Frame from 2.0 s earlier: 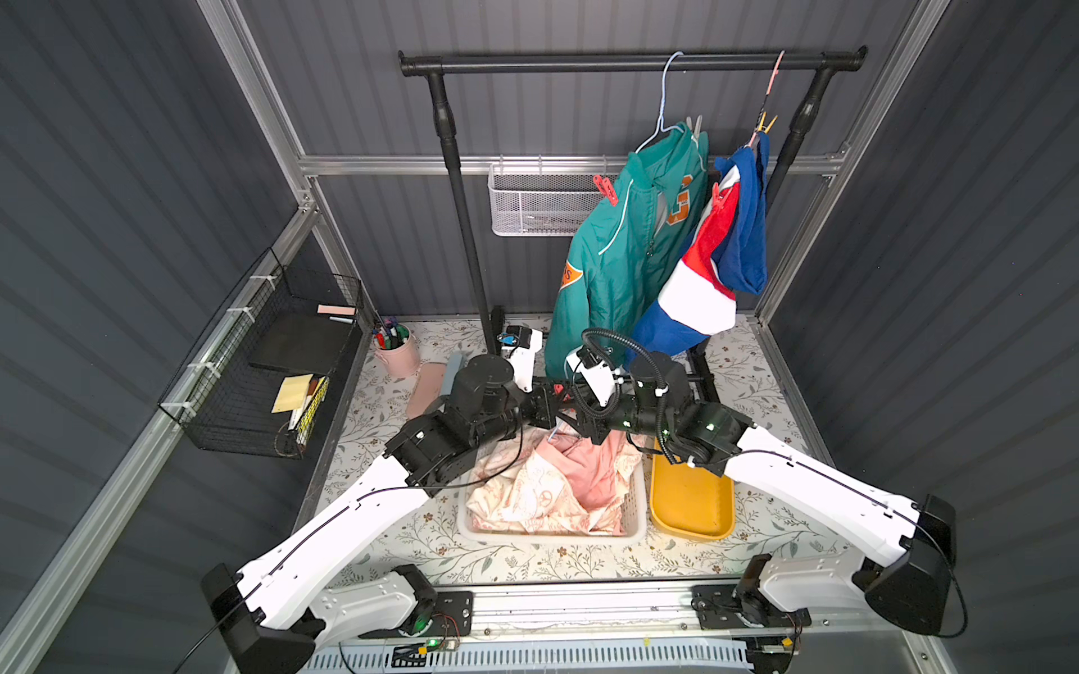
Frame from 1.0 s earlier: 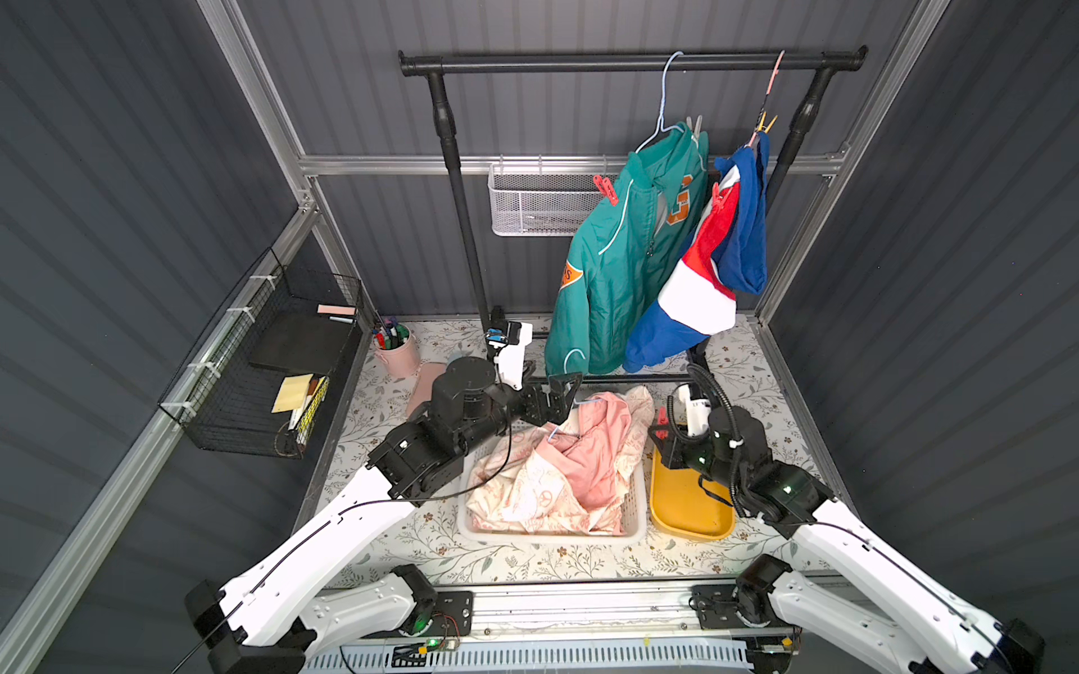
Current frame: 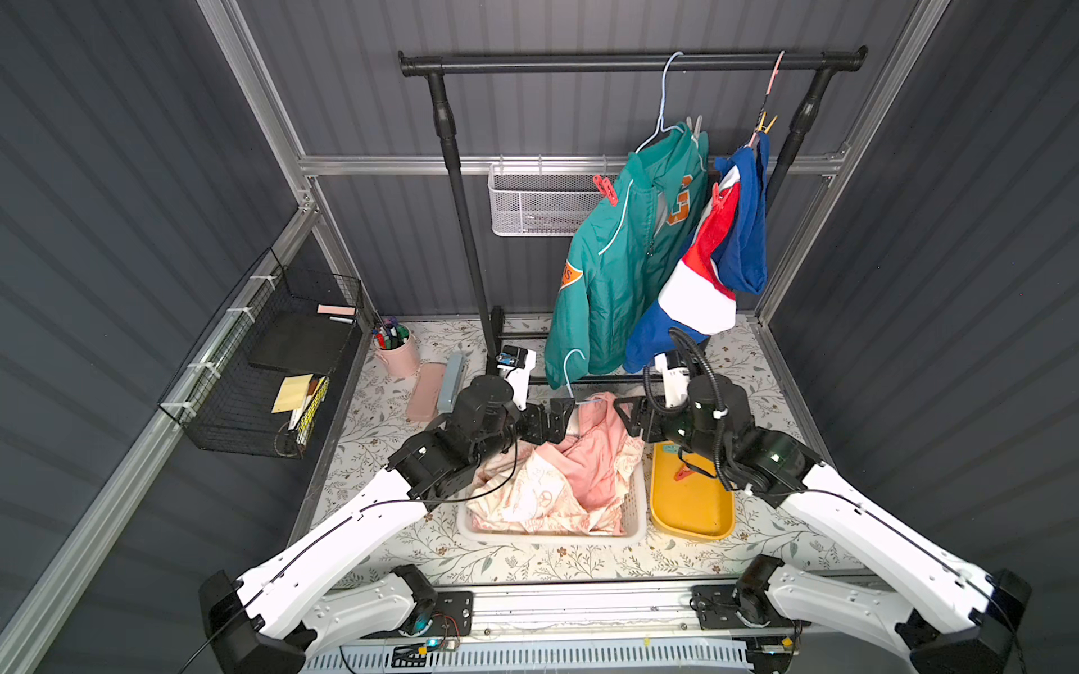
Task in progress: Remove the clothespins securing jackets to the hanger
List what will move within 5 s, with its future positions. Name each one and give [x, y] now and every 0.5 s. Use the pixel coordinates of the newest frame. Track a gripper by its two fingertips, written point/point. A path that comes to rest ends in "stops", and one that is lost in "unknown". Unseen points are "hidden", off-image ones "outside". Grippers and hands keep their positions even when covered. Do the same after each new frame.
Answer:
pink floral jacket: [558, 473] [557, 476] [556, 479] [562, 478] [569, 469] [581, 462] [585, 459] [575, 457] [568, 455] [576, 457] [584, 459]
light blue wire hanger: [572, 406] [573, 410] [575, 413] [585, 407] [603, 393] [617, 383] [620, 381] [616, 377] [611, 374] stops
white laundry basket: [553, 480] [553, 480] [553, 480] [553, 480] [554, 480] [564, 472] [571, 467] [567, 470] [564, 474] stops
blue, red and white jacket: [710, 263] [710, 263] [710, 263] [710, 263] [713, 261] [715, 261] [716, 260] [717, 259] [718, 259] [724, 255] [729, 251]
robot's left gripper: [528, 393]/[572, 402] [510, 409]/[554, 414] [510, 414]/[554, 419] [504, 428]/[547, 435] [487, 436]/[531, 443] [501, 450]/[531, 455] [526, 446]/[527, 447] [488, 446]/[489, 446] [465, 451]/[466, 451] [458, 451]/[460, 450] [473, 438]/[475, 437]
robot's right gripper: [613, 401]/[640, 399] [562, 398]/[583, 390] [558, 397]/[570, 392] [571, 379]/[573, 378] [596, 361]/[598, 360] [613, 350]/[615, 349] [615, 347]/[617, 347] [612, 341]/[614, 340] [612, 340]/[613, 340] [618, 347]/[620, 347] [646, 345]/[647, 346]

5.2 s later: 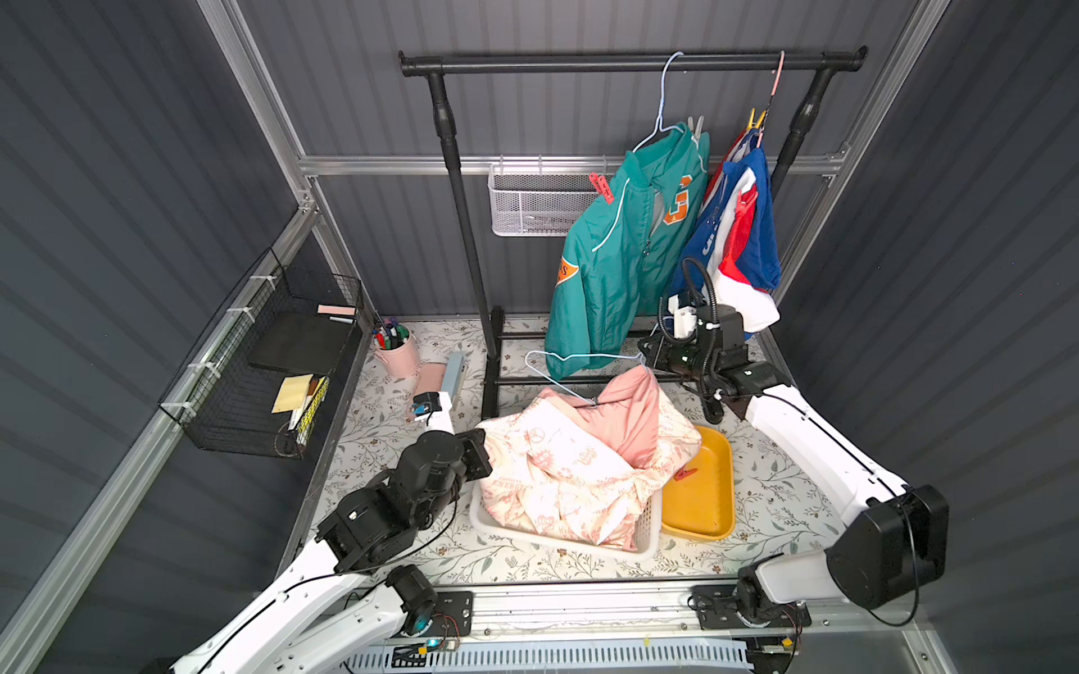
light blue wire hanger: [605, 371] [593, 380] [593, 383] [602, 387] [608, 388] [610, 385] [605, 366] [576, 311] [489, 164] [517, 143] [479, 115]
blue, red and white jacket: [732, 249] [726, 253] [725, 253] [722, 254] [716, 257] [715, 258] [712, 260] stops
robot's left gripper: [482, 431]/[483, 430] [528, 443]/[536, 444] [525, 410]/[565, 428] [503, 362]/[548, 387] [534, 383]/[556, 398] [552, 398]/[554, 400] [546, 403]/[547, 404] [508, 359]/[510, 360] [372, 251]/[374, 251] [502, 222]/[504, 222] [448, 179]/[450, 179]
robot's right gripper: [640, 343]/[643, 343] [625, 342]/[627, 342] [618, 343]/[620, 343] [614, 346]/[615, 345] [617, 345]/[618, 344] [618, 344]/[619, 343] [629, 333]/[651, 325] [709, 290]/[740, 305] [706, 307]/[739, 324] [693, 302]/[723, 316] [683, 304]/[709, 316]

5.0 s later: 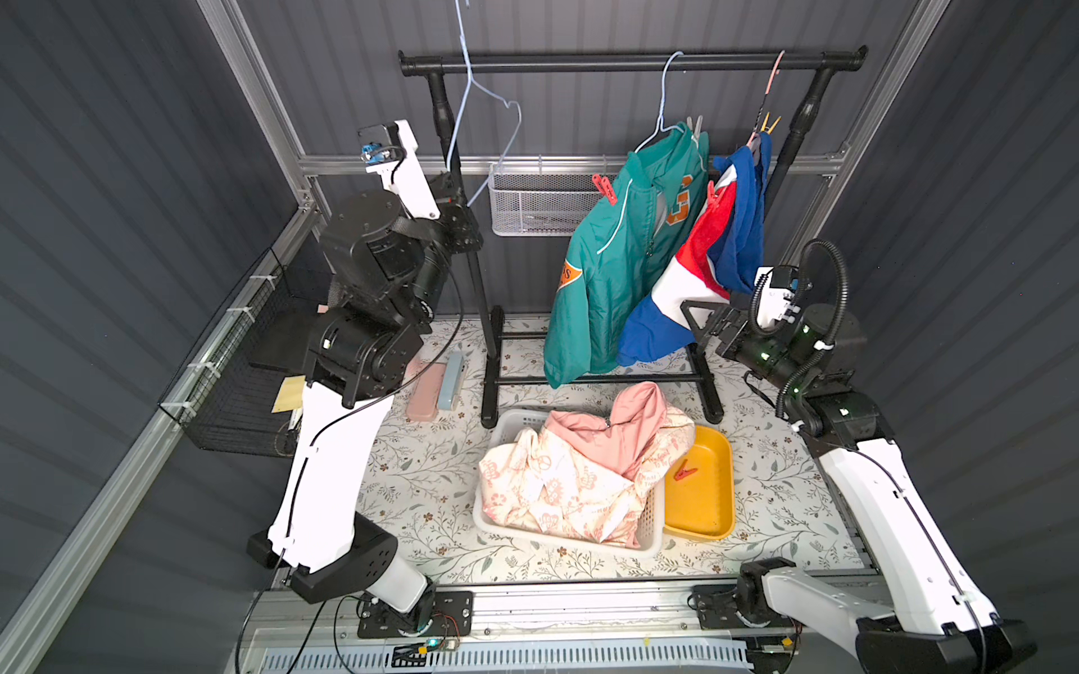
pink floral jacket: [583, 467] [583, 467] [583, 467] [583, 467] [583, 467] [583, 467] [574, 471] [566, 478] [563, 485] [567, 482] [571, 473]
light blue wire hanger: [479, 115] [481, 122] [492, 148] [496, 158] stops
robot's left gripper: [448, 179]/[450, 179] [450, 182]/[452, 181] [453, 203]/[455, 203] [439, 212]/[467, 209] [423, 206]/[468, 203] [492, 311]/[534, 333] [517, 383]/[554, 402] [503, 376]/[543, 389] [531, 412]/[546, 417] [556, 455]/[561, 456] [554, 458]/[562, 459]
robot's right gripper: [683, 304]/[709, 316] [680, 310]/[707, 322] [670, 328]/[696, 339] [667, 347]/[695, 357] [666, 366]/[695, 377] [658, 405]/[691, 421] [637, 423]/[653, 431] [599, 440]/[601, 440] [595, 489]/[596, 489] [600, 471]/[602, 471] [590, 455]/[599, 456]

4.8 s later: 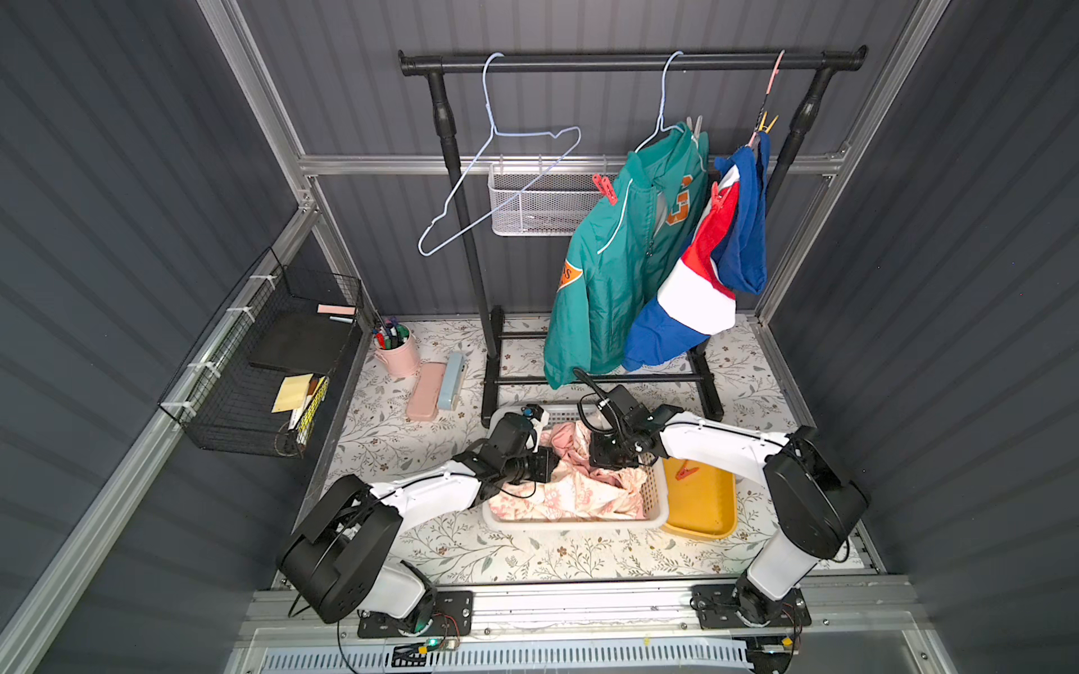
teal jacket: [620, 256] [620, 256] [620, 256] [620, 256] [625, 259] [634, 264] [636, 265] [637, 266] [647, 270] [659, 261] [652, 261]
pale wire hanger: [659, 143] [659, 143] [659, 143] [659, 143] [661, 144] [664, 146] [667, 147] [669, 147] [679, 145] [686, 116] [666, 115]
coral red clothespin: [605, 189] [605, 189] [605, 189] [605, 189] [618, 193] [632, 197] [642, 199] [649, 201] [679, 195] [690, 165] [676, 168]
grey clothespin: [695, 128] [695, 128] [695, 128] [695, 128] [690, 126] [685, 124] [682, 123] [679, 121] [663, 125] [664, 98] [641, 98]
robot's left gripper: [555, 461]/[560, 461] [545, 435]/[570, 437] [534, 318]/[577, 330] [514, 233]/[535, 236] [580, 230]/[590, 233] [606, 250]/[615, 254] [628, 257]/[637, 262] [633, 260]/[643, 265] [597, 252]/[636, 270] [576, 269]/[618, 287] [565, 272]/[609, 287]
robot's right gripper: [592, 461]/[594, 461] [592, 426]/[619, 430] [604, 373]/[644, 375] [622, 316]/[664, 320] [617, 280]/[661, 286] [620, 237]/[664, 246] [611, 232]/[647, 239] [629, 245]/[646, 247] [664, 242]/[667, 242] [676, 215]/[679, 215] [667, 222]/[670, 222]

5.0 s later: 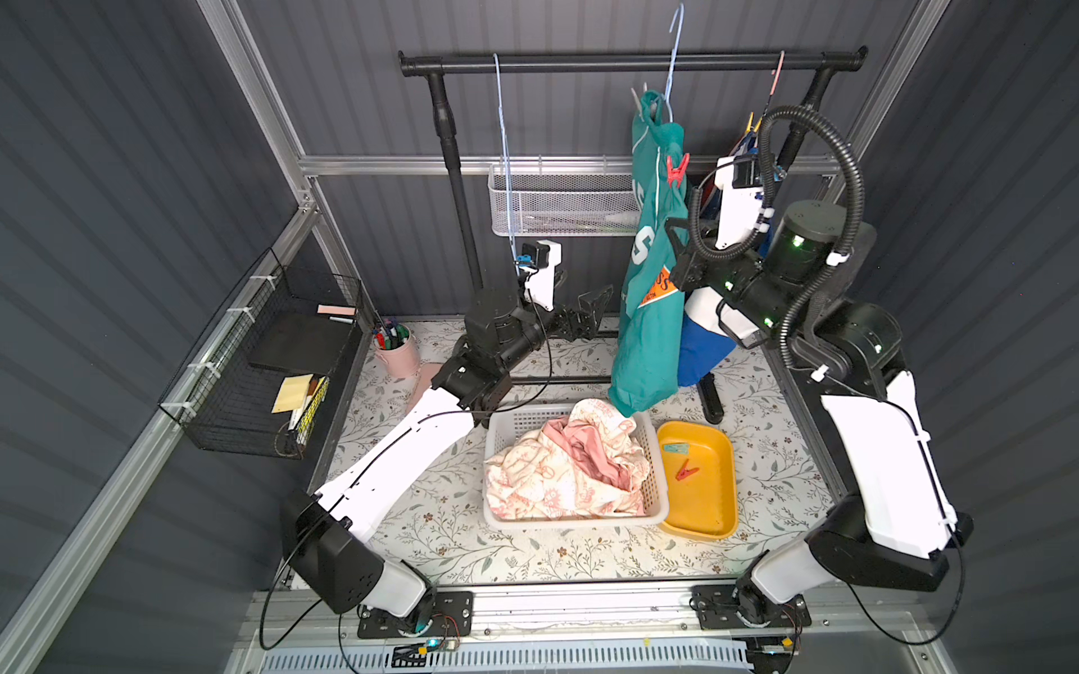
teal jacket: [652, 261] [636, 253] [622, 294] [627, 305] [621, 294] [617, 298] [611, 297] [601, 309] [589, 332] [577, 357] [565, 382]
pale wire hanger: [666, 115] [642, 110] [624, 155] [630, 165] [629, 149] [619, 145] [614, 148] [591, 170] [579, 205] [569, 243] [560, 281]
coral red clothespin: [676, 168] [686, 170] [694, 206] [714, 209] [726, 196] [725, 192] [720, 197] [691, 211] [671, 245] [655, 283] [639, 321]
grey clothespin: [641, 98] [583, 91] [547, 148] [542, 166] [527, 153] [509, 155] [501, 157] [485, 180] [479, 214] [474, 249] [470, 284]
robot's left gripper: [565, 272]/[609, 287] [540, 271]/[585, 283] [466, 255]/[517, 263] [442, 287]/[492, 295] [443, 286]/[494, 298] [444, 280]/[488, 287] [475, 281]/[477, 282] [500, 311]/[501, 311] [482, 318]/[483, 318] [478, 329]/[479, 329] [511, 357]/[513, 358]
robot's right gripper: [667, 222]/[670, 222] [679, 228]/[682, 227] [704, 262]/[707, 261] [726, 258]/[728, 257] [738, 248]/[739, 248] [740, 247]/[740, 246] [734, 251]/[734, 250] [718, 255]/[719, 255] [628, 273]/[628, 272] [601, 313]/[601, 312] [643, 362]/[644, 361]

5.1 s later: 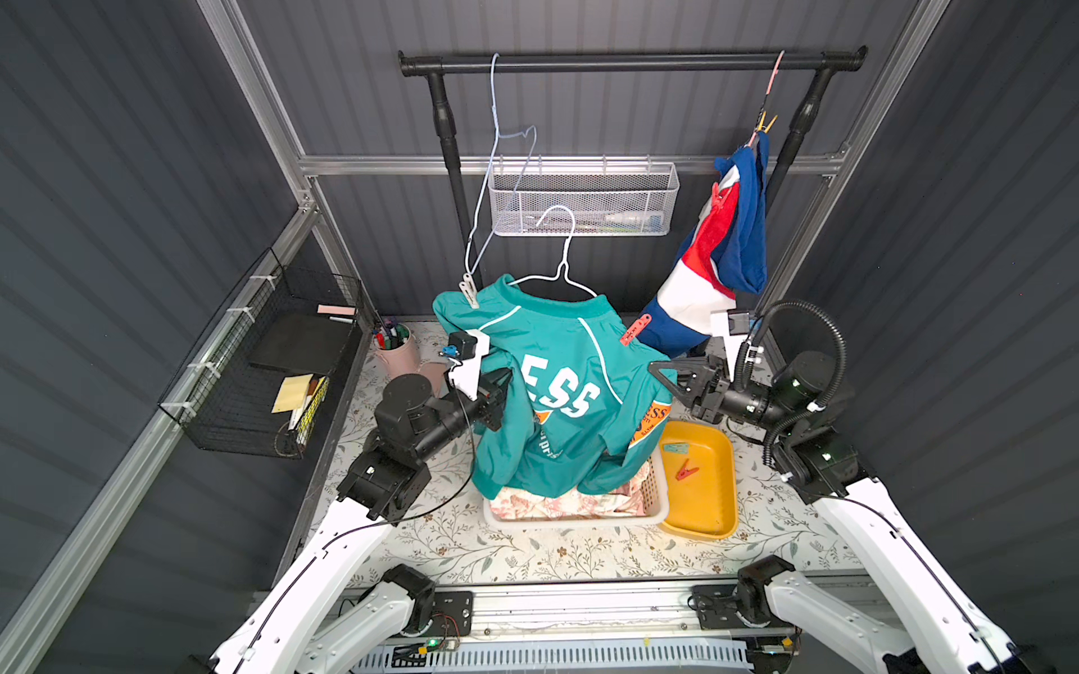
teal jacket: [563, 388] [579, 407] [586, 428] [580, 453] stops
pale wire hanger: [558, 288] [568, 318] [561, 353] [550, 389] [551, 391] [550, 391] [550, 391] [550, 391] [550, 389] stops
coral red clothespin: [636, 329] [646, 346] [634, 373] [610, 405] stops
grey clothespin: [469, 292] [489, 333] [495, 376] [486, 415] [485, 414] [483, 411] [480, 409] hidden hidden hidden hidden
robot's left gripper: [517, 366]/[518, 366] [565, 404]/[566, 405] [571, 444]/[573, 445] [562, 464]/[563, 465] [560, 461]/[572, 464] [537, 449]/[571, 453] [531, 403]/[569, 400] [539, 353]/[566, 357] [552, 356]/[560, 358] [554, 353]/[556, 354] [551, 348]/[553, 348]
robot's right gripper: [650, 366]/[650, 365] [665, 380]/[666, 379] [652, 402]/[652, 401] [630, 429]/[631, 429] [627, 432]/[629, 432] [627, 430]/[628, 430] [627, 431]/[628, 430] [627, 431]/[628, 431] [627, 431]/[628, 431] [624, 429]/[640, 424] [652, 458]/[679, 460]

